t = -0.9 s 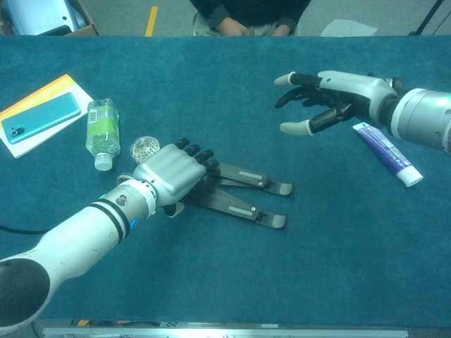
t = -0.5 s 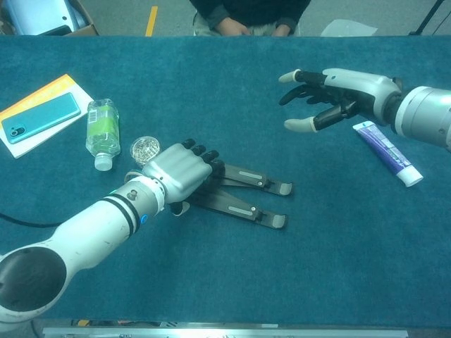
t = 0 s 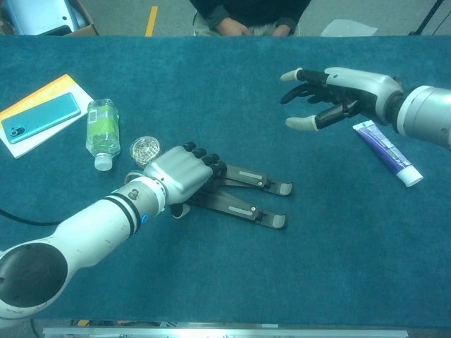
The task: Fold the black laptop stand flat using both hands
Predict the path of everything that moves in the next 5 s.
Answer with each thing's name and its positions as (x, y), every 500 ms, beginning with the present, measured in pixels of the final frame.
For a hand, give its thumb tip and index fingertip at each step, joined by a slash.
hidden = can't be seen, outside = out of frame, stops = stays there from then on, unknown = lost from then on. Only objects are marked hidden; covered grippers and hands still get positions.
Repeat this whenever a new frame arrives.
black folding laptop stand: (220, 189) (220, 189) (220, 189) (220, 189) (222, 189) (224, 191) (222, 198) (211, 216) stops
left robot hand: (187, 206)/(225, 169) (191, 207)/(228, 169) (193, 207)/(231, 170) (195, 205)/(232, 169) (199, 203)/(235, 166) (204, 203)/(240, 165) (209, 201)/(244, 164) (212, 193)/(244, 158) (207, 174)/(239, 132) (175, 133)/(199, 79) (91, 100)/(109, 39)
right robot hand: (286, 123)/(280, 79) (287, 121)/(281, 78) (287, 119)/(282, 76) (288, 118)/(283, 75) (287, 118)/(282, 75) (288, 117)/(283, 74) (288, 115)/(283, 73) (291, 114)/(287, 71) (308, 105)/(304, 59) (350, 93)/(353, 37) outside

